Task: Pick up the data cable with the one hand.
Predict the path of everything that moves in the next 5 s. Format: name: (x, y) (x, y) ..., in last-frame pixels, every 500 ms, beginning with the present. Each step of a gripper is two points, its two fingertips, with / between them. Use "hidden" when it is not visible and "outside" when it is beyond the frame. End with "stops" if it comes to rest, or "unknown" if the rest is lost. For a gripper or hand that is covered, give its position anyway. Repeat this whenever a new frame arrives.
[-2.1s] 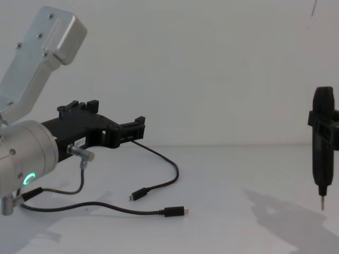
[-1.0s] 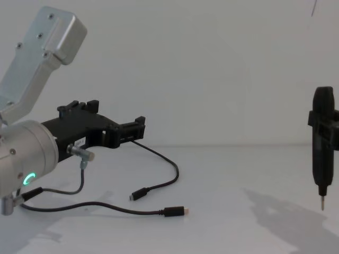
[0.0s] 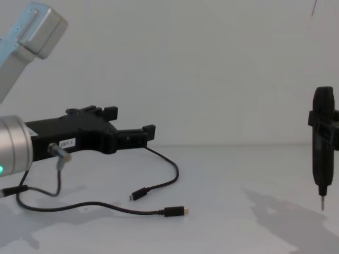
black data cable: (105, 170) (105, 170) (105, 170) (105, 170) (105, 170) (104, 170) (104, 169) (103, 168) (115, 170) (127, 173) (135, 174)
left gripper: (150, 132)/(112, 113) (126, 160)/(99, 138) (119, 178)/(98, 155) (116, 194)/(100, 170) (113, 211)/(102, 185) (113, 213)/(105, 193) (114, 211)/(109, 199) (115, 210)/(113, 204) (131, 199)/(130, 193) (147, 187)/(146, 182) (159, 181)/(158, 176)

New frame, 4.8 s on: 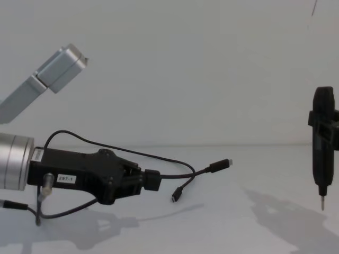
black data cable: (133, 174) (138, 174) (139, 174) (140, 174) (140, 174) (140, 174) (139, 174) (138, 175) (136, 175) (133, 175) (128, 173)
black test pen: (323, 143) (320, 131) (306, 102) (286, 89) (274, 92) (267, 99) (267, 101) (267, 100) stops
left gripper: (156, 182)/(156, 177) (164, 179)/(163, 175) (166, 179)/(165, 174) (166, 178)/(165, 174) (166, 178)/(165, 174) (166, 178)/(165, 174) (166, 179)/(165, 174) (164, 181)/(163, 176) (161, 182)/(160, 178) (159, 183)/(158, 178) (157, 180)/(155, 176)
right gripper: (313, 120)/(323, 116) (311, 107)/(320, 105) (300, 75)/(310, 75) (284, 61)/(293, 63) (272, 64)/(281, 66) (265, 73)/(275, 74) (265, 75)/(275, 76) (266, 74)/(276, 75) stops

